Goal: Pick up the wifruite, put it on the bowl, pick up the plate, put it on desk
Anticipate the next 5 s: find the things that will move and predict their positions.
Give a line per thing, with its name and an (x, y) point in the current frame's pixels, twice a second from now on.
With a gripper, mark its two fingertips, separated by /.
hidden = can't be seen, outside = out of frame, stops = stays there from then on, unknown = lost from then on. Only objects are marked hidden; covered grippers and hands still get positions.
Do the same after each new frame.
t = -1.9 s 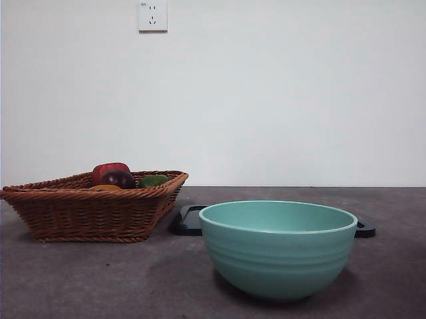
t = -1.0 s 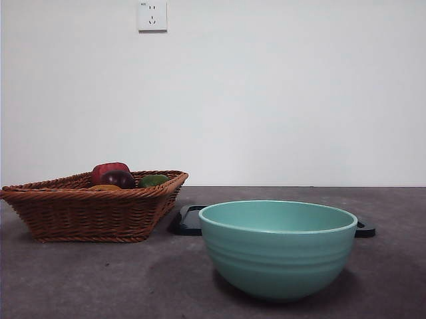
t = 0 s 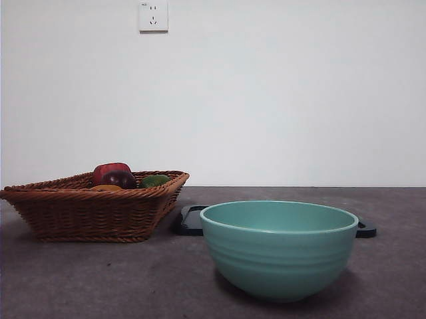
left gripper: outside outside outside outside outside outside outside (34, 101)/(102, 65) (65, 133)/(129, 122) (71, 174)/(133, 170) (69, 197)/(131, 194)

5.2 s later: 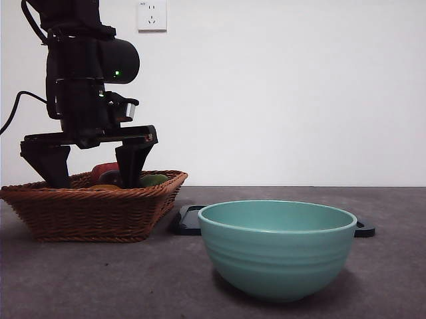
orange-brown kiwifruit: (104, 202) (100, 202) (94, 196) (91, 173) (118, 76) (174, 42) (237, 109) (272, 208) (279, 246) (282, 251) (282, 251)
left gripper: (67, 203)/(128, 201) (71, 205)/(119, 203) (75, 197)/(112, 197) (72, 172)/(114, 175) (91, 76)/(142, 71) (140, 50)/(206, 33) (204, 114)/(273, 105) (241, 205)/(307, 211) (242, 238)/(318, 243) (235, 230)/(342, 230) (224, 86)/(323, 45)

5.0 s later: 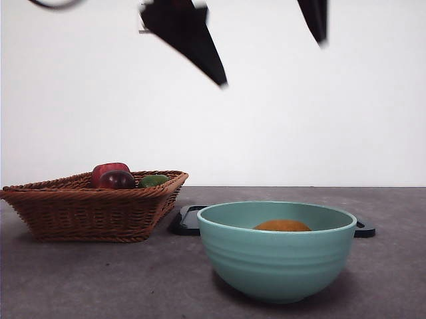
orange-brown kiwifruit: (282, 251) (282, 251) (282, 251) (282, 251) (282, 251) (282, 251) (281, 250) (272, 244) (262, 205) (258, 171) (260, 197)
teal bowl: (277, 251) (277, 251) (277, 251) (277, 251) (277, 251) (277, 251) (277, 251) (276, 246) (269, 206) (261, 172) (263, 199)
right gripper: outside outside outside outside outside (310, 172)/(396, 196) (322, 240)/(400, 238) (318, 248)/(355, 249) (315, 204)/(323, 200) (298, 167)/(304, 168) (293, 192)/(305, 195)

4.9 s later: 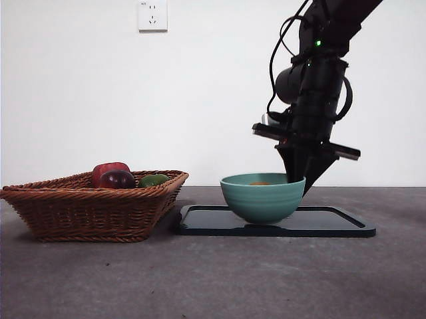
left gripper: outside outside outside outside outside outside (193, 53)/(272, 12) (221, 110)/(289, 91) (235, 161)/(292, 154) (237, 190)/(291, 187) (240, 199)/(287, 197)
right gripper: (295, 194)/(301, 197) (280, 175)/(332, 181) outside outside outside outside outside outside outside outside outside

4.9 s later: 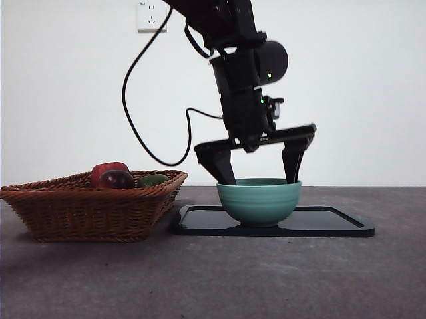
orange-brown kiwifruit: hidden hidden (261, 135) (253, 62) (196, 12) (125, 76) (98, 148) (109, 192) (113, 201) stops
left gripper: (238, 198)/(291, 196) (244, 199)/(279, 199) (244, 135)/(283, 134) (234, 63)/(275, 59) (170, 10)/(222, 6) (104, 71)/(152, 78) (82, 142)/(123, 152) (93, 186)/(132, 191) (86, 196)/(142, 198) (81, 138)/(142, 139) outside

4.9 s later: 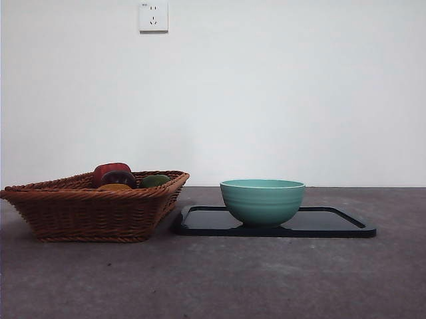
teal bowl: (262, 202) (262, 202) (262, 202) (262, 202) (262, 202) (262, 202) (257, 202) (265, 173) (288, 129) (296, 189) (291, 244)
right gripper: outside outside outside (323, 60)/(401, 88) (284, 97)/(355, 113) (267, 164)/(332, 173) (277, 192)/(308, 196) (300, 169)/(305, 171) (331, 118)/(339, 120) (347, 180)/(358, 178) (346, 240)/(358, 236)

